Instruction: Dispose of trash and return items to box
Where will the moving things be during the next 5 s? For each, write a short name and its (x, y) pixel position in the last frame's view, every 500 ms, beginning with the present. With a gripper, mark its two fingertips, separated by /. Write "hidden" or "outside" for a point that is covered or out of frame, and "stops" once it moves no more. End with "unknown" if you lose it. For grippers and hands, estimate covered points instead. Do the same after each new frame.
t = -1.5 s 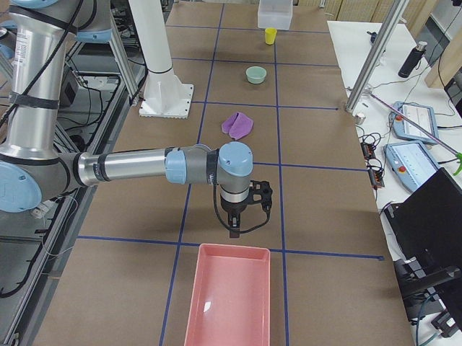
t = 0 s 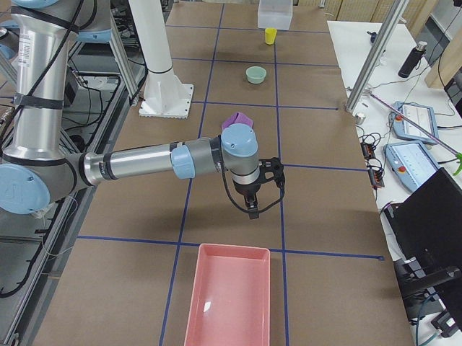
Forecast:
yellow cup: (270, 36) (270, 36) (270, 36) (270, 36) (270, 34) (269, 31) (271, 25) (274, 15) (278, 4) (274, 8) (271, 11)
left gripper: (254, 219)/(254, 216) (259, 206)/(259, 203) (264, 192)/(264, 189) (268, 179)/(268, 176) (269, 178)/(269, 175) (270, 178)/(270, 176) stops
right gripper: outside outside outside (272, 30)/(272, 27) (272, 28)/(272, 26) (272, 26)/(272, 24) (271, 25)/(271, 23) outside outside outside (272, 10)/(272, 8)

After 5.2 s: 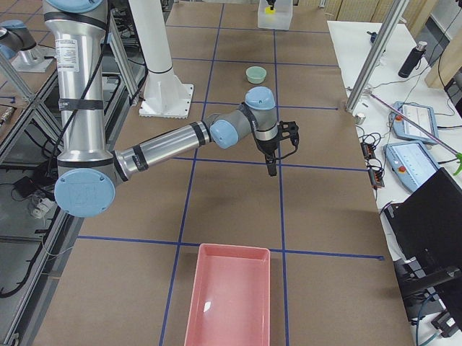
pale green bowl: (256, 74) (256, 74) (256, 74) (256, 74) (256, 74) (257, 73) (258, 70) (263, 59) (273, 36) (282, 13) (286, 6)
right gripper: (272, 10)/(272, 8) outside outside outside (262, 56)/(262, 54) (254, 71)/(254, 68) (257, 66)/(257, 64) (263, 55)/(263, 52) (272, 32)/(272, 30) (282, 10)/(282, 8) (284, 2)/(284, 1)

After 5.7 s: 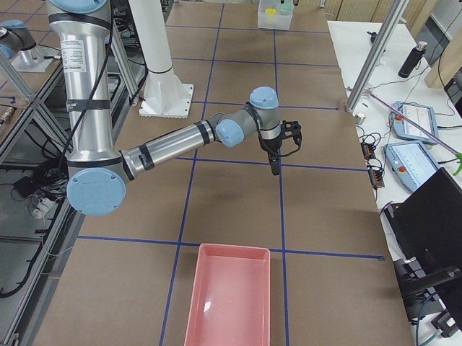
left gripper: (276, 174)/(276, 172) (276, 175)/(276, 172) (277, 174)/(277, 172) (278, 172)/(278, 170) (276, 170)/(276, 167) (274, 167)/(274, 164) (264, 149)/(264, 146) (251, 126)/(251, 122) (241, 111)/(241, 106) (237, 114)/(237, 110) (239, 113)/(239, 110)

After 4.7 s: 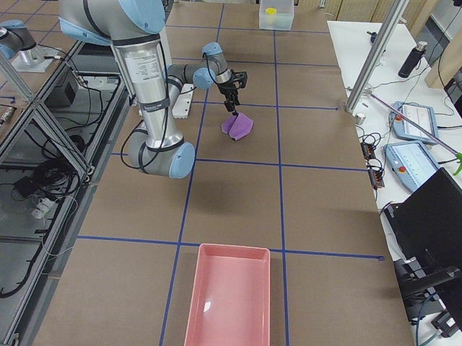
purple cloth: (238, 125) (241, 123) (244, 121) (248, 125) (250, 148) (249, 183) (238, 244) (232, 285) (233, 292) (234, 299) (235, 300)
left gripper: (235, 115)/(235, 112) (241, 112)/(241, 109) (246, 109)/(246, 106) (252, 111)/(252, 109) (258, 132)/(258, 130) (261, 169)/(261, 166) (255, 238)/(255, 235) (253, 283)/(253, 279) (256, 286)/(256, 281) (259, 289)/(258, 282) (261, 268)/(260, 263)

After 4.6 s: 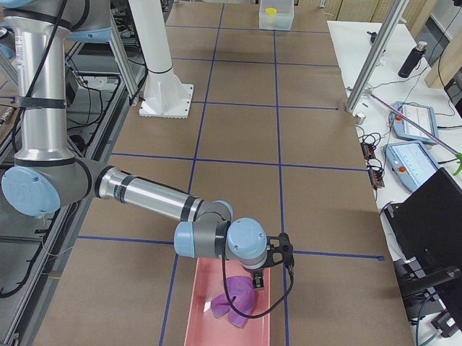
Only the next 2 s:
left gripper: (259, 290)/(258, 283) (261, 266)/(261, 261) (263, 242)/(263, 239) (258, 241)/(258, 238) (251, 246)/(251, 243)

